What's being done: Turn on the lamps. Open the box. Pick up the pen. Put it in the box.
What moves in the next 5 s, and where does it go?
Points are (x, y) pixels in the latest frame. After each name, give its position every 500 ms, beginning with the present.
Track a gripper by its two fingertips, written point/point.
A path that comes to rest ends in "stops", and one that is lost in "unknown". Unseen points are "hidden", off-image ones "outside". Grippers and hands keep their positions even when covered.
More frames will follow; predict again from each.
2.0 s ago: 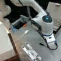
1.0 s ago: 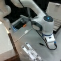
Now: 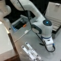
black and silver pen: (45, 46) (45, 46) (45, 46) (44, 46) (44, 45) (42, 42) (41, 33) (45, 24) (46, 19) (47, 18) (48, 18)
gripper: (47, 49)/(44, 42) (47, 49)/(45, 43) (47, 49)/(45, 44) (46, 47)/(46, 46) (46, 46)/(45, 45) (44, 43)/(44, 42) (44, 34)/(43, 33) (45, 26)/(46, 25) (47, 20)/(48, 19) (49, 18)/(49, 17) (48, 19)/(49, 18)

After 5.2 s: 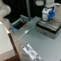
black and silver pen: (48, 18) (49, 19) (50, 20) (50, 22) (50, 23) (50, 23) stops
gripper: (49, 19)/(49, 18) (50, 21)/(50, 20) (50, 21)/(51, 21) (50, 23)/(51, 22) (50, 23)/(50, 22) (49, 24)/(51, 21) (48, 23)/(51, 19) (46, 21)/(49, 17) (43, 23)/(47, 18) (39, 27)/(43, 22) (36, 30)/(41, 24)

